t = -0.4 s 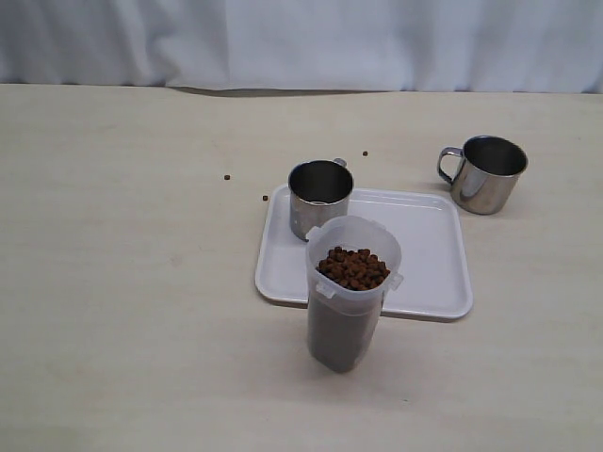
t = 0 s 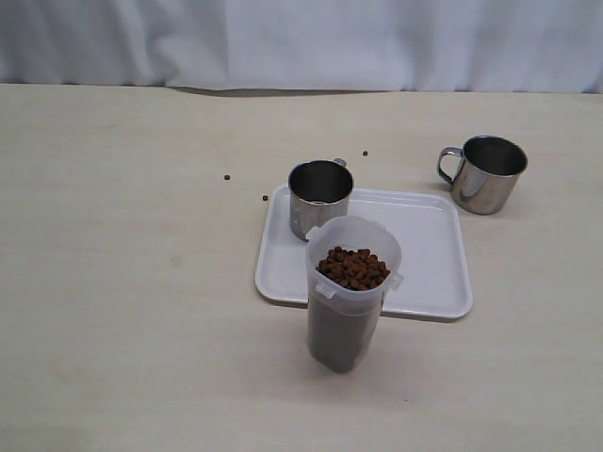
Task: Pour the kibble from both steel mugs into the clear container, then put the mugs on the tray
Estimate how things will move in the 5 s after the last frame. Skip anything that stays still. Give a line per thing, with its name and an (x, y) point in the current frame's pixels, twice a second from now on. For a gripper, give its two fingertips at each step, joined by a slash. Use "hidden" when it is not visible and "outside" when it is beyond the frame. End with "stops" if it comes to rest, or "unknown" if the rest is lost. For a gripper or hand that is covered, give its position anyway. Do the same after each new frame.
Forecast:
steel mug: (486, 174) (486, 174) (486, 174) (486, 174) (486, 174) (484, 172) (463, 175) (431, 214) (415, 229) stops
robot's right gripper: outside outside (577, 141)/(582, 141) (505, 175)/(521, 174) (464, 173)/(513, 167) (467, 172)/(511, 167) (411, 204)/(447, 174) (393, 238)/(422, 212) (402, 210)/(441, 181) (594, 192)/outside outside

